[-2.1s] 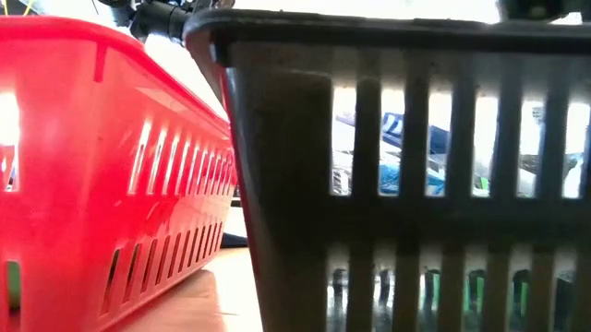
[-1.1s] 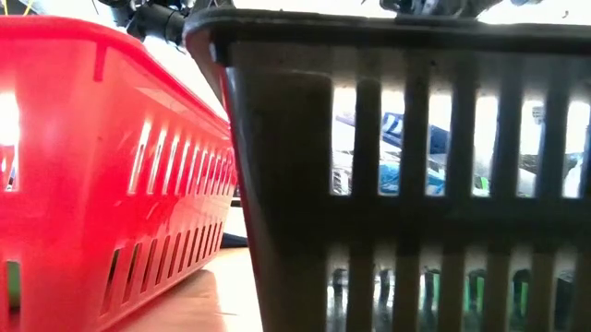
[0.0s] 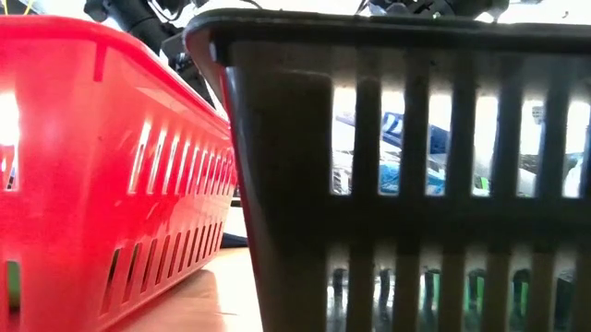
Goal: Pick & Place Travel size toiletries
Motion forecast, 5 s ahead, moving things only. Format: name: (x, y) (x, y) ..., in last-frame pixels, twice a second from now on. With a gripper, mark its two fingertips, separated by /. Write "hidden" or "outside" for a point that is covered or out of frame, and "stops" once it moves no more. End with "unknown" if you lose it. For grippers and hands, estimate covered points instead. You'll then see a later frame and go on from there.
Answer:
right gripper: outside outside outside outside outside outside outside (356, 23)/(383, 26) (325, 24)/(357, 26) (312, 22)/(340, 24) (287, 23)/(315, 25)

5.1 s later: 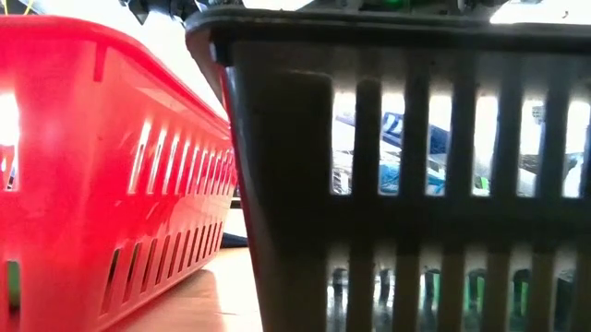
clear blue and white toiletry package: hidden hidden hidden hidden hidden hidden hidden hidden (471, 60) (457, 88) (440, 123)
right gripper: (282, 23)/(309, 26) (282, 23)/(309, 26) (282, 23)/(309, 26) (282, 23)/(309, 26) (302, 20)/(329, 24) outside outside (383, 20)/(439, 22) (419, 42)/(455, 41) (442, 70)/(469, 66) (423, 76)/(471, 73)

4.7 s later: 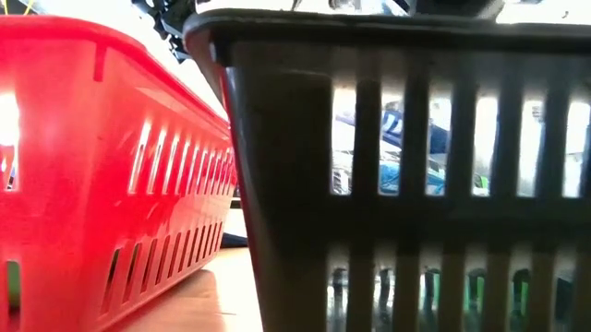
clear blue and white toiletry package: (448, 106) (434, 135) (433, 141) (432, 145) stops
right gripper: (441, 78)/(471, 74) (411, 74)/(471, 72) (393, 53)/(448, 51) outside outside outside outside outside outside outside outside

